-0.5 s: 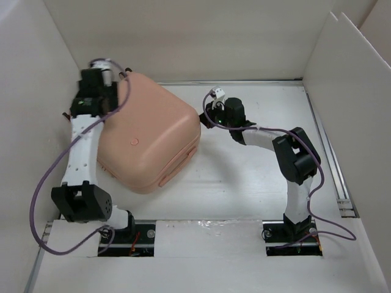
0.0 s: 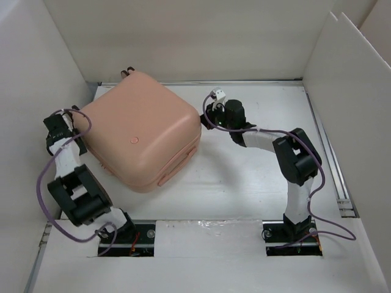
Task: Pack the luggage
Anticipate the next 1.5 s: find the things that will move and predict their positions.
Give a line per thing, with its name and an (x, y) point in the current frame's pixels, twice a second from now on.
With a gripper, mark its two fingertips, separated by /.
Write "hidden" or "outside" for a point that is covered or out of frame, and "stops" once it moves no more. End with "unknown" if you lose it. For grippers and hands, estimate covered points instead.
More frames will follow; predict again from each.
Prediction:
pink hard-shell suitcase: (139, 130) (164, 111) (167, 110) (169, 110)
robot's left gripper: (68, 158)/(80, 154) (100, 130)/(111, 130) (109, 126)/(121, 127) (87, 115)/(102, 112)
robot's right gripper: (198, 118)/(198, 118) (213, 132)/(213, 132) (219, 134)/(219, 134) (216, 140)/(222, 138)

